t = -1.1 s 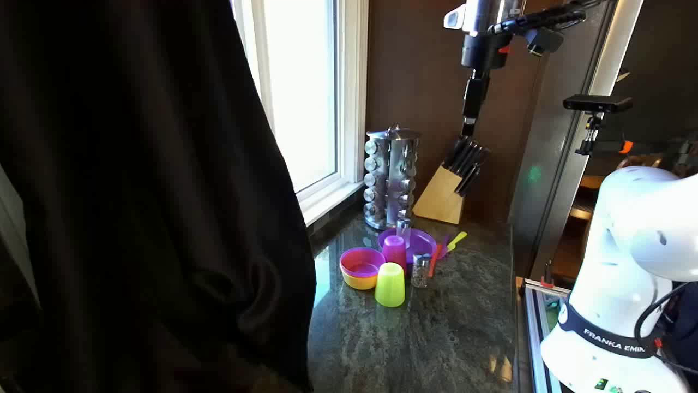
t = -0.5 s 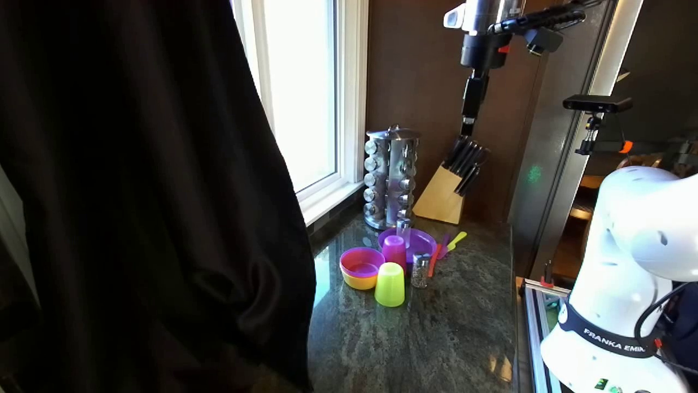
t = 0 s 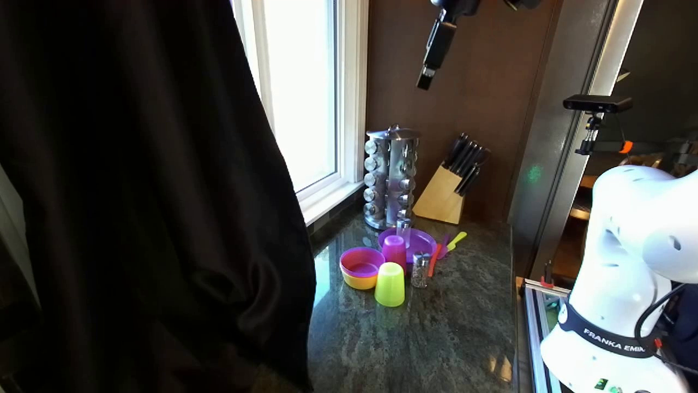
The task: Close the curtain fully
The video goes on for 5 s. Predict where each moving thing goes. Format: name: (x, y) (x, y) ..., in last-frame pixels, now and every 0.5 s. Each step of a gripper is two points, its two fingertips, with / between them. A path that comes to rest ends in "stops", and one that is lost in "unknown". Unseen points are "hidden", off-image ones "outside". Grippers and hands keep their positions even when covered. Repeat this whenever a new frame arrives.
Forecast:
black curtain: (153, 196) (153, 196) (153, 196) (153, 196) (153, 196) (153, 196) (153, 196) (157, 194) (167, 188) (186, 180) (206, 175)
gripper: (426, 72)/(422, 88) outside outside outside outside outside outside outside outside outside outside

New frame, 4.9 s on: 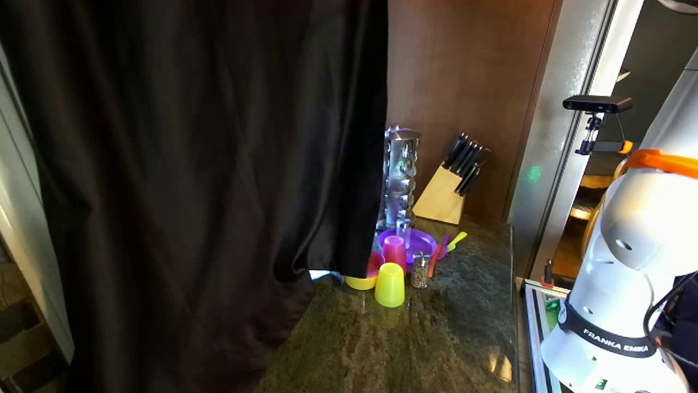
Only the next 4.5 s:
black curtain: (202, 176) (216, 175) (217, 174) (218, 174) (219, 171) (219, 170) (219, 169) (217, 170) (209, 175) (209, 176)

